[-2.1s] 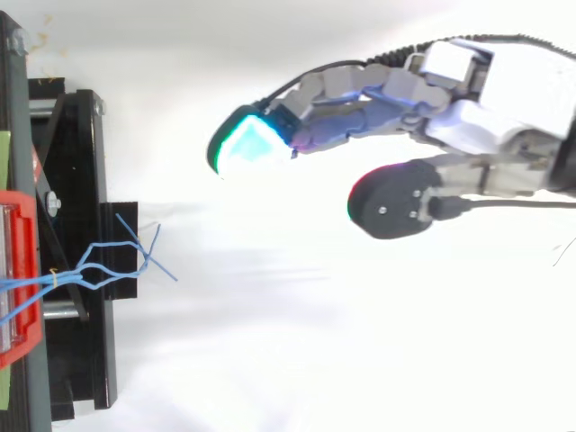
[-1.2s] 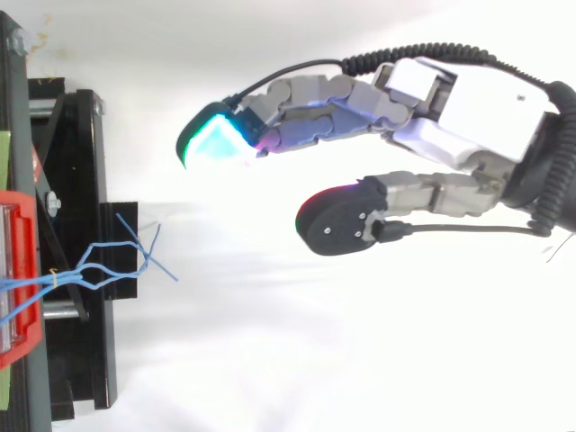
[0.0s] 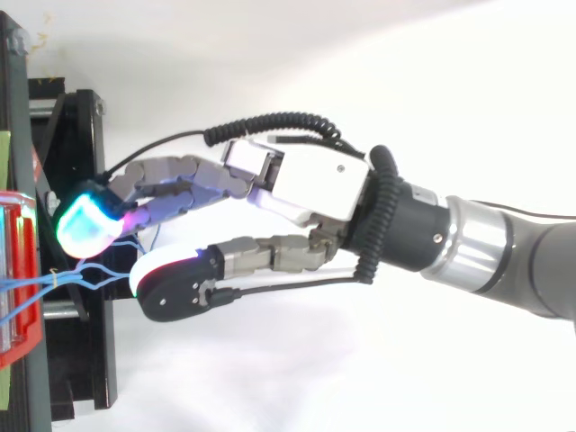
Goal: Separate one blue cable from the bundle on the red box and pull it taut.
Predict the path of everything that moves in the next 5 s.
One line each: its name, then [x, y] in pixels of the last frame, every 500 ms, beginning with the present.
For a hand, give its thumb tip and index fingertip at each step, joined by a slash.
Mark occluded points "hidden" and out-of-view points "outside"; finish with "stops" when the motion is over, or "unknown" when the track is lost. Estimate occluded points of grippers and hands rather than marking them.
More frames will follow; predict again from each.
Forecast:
blue cable: [82, 263] [73, 304] [77, 319] [82, 326] [80, 316] [78, 306] [77, 311] [79, 325] [83, 342] [86, 355] [95, 370]
blue cable: [90, 266] [80, 314] [82, 325] [87, 330] [88, 322] [88, 315] [86, 324] [88, 331] [90, 349] [93, 368] [101, 396]
blue cable: [88, 284] [83, 326] [86, 333] [90, 335] [90, 336] [89, 337] [89, 347] [93, 357] [95, 362] [101, 365] [111, 390]
robot hand: [133, 280]/[72, 248] [120, 346]/[68, 316] [120, 357]/[84, 341] [125, 338]/[98, 321] [145, 308]/[112, 287] [164, 278]/[126, 253] [127, 286]/[90, 262] [76, 360]/[50, 314] [92, 386]/[67, 342] [90, 417]/[72, 369] [102, 425]/[81, 408]

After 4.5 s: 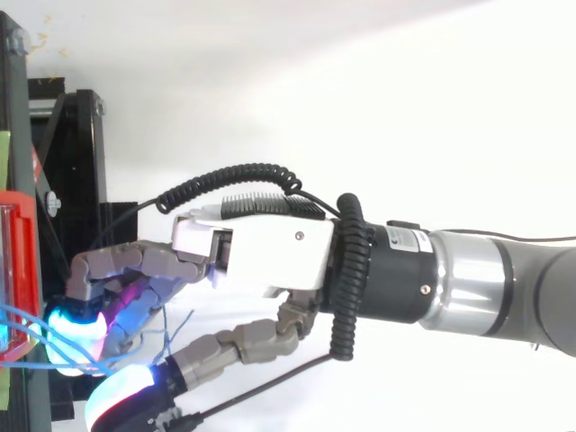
blue cable: [86, 355] [95, 370] [105, 375] [117, 366] [123, 358] [132, 306] [144, 297] [146, 288] [147, 289] [155, 290] [153, 281]
blue cable: [93, 368] [101, 396] [107, 409] [112, 401] [118, 389] [126, 335] [135, 328] [135, 319] [134, 326] [141, 333] [142, 335]
blue cable: [101, 365] [111, 390] [121, 404] [131, 401] [133, 388] [133, 347] [142, 352] [140, 347] [139, 347] [145, 351] [136, 343]
robot hand: [90, 417]/[72, 369] [102, 425]/[81, 408] [113, 430]/[92, 430] [121, 430]/[107, 430] [125, 420]/[114, 416] [125, 372]/[131, 361] [142, 371]/[131, 343] [117, 338]/[131, 337] [137, 360]/[137, 338] [149, 370]/[146, 337] [164, 368]/[153, 334]

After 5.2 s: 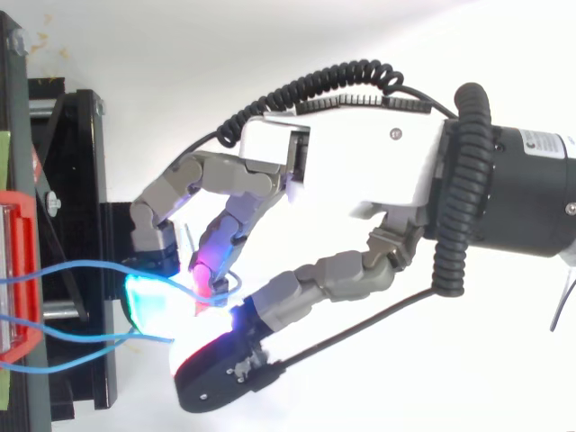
blue cable: [148, 275] [162, 242] [172, 209] [172, 187] [168, 181] [166, 185] [169, 183] [156, 212] [152, 224] [150, 227] [148, 238]
blue cable: [140, 337] [102, 311] [85, 300] [94, 307] stops
blue cable: [127, 337] [100, 341] [88, 352] [93, 364] stops
robot hand: [173, 368]/[155, 332] [167, 319]/[167, 302] [178, 278]/[186, 269] [206, 253]/[209, 242] [219, 230]/[221, 220] [236, 207]/[243, 194] [242, 207]/[253, 193] [222, 288]/[231, 265] [206, 328]/[214, 304] [188, 347]/[191, 324] [165, 340]/[165, 327]

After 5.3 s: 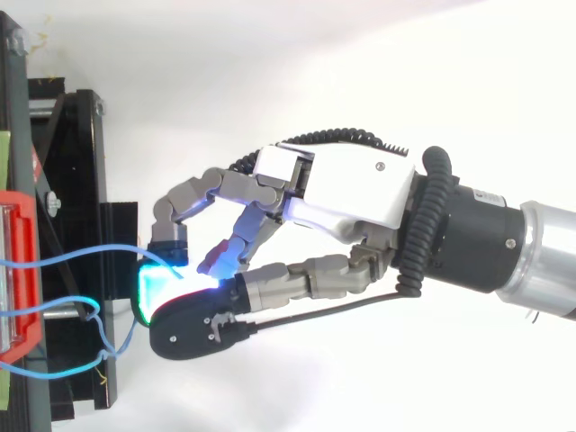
blue cable: [146, 254] [147, 235] [150, 210] [147, 204] [137, 227] [133, 242] [130, 255] [132, 259] [140, 254] [144, 250] [165, 244]
robot hand: [150, 321]/[159, 320] [174, 272]/[180, 285] [195, 220]/[209, 226] [178, 241]/[194, 230] [162, 279]/[175, 262] [154, 296]/[160, 284] [148, 309]/[144, 305] [146, 319]/[135, 317] [148, 323]/[138, 318] [155, 319]/[150, 314] [189, 308]/[191, 298]

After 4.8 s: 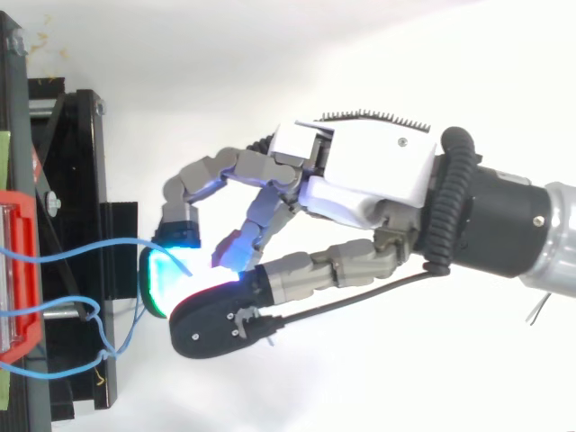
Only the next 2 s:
blue cable: [151, 245] [185, 242] [182, 245] stops
robot hand: [171, 318]/[168, 310] [217, 293]/[225, 282] [219, 294]/[227, 284] stops

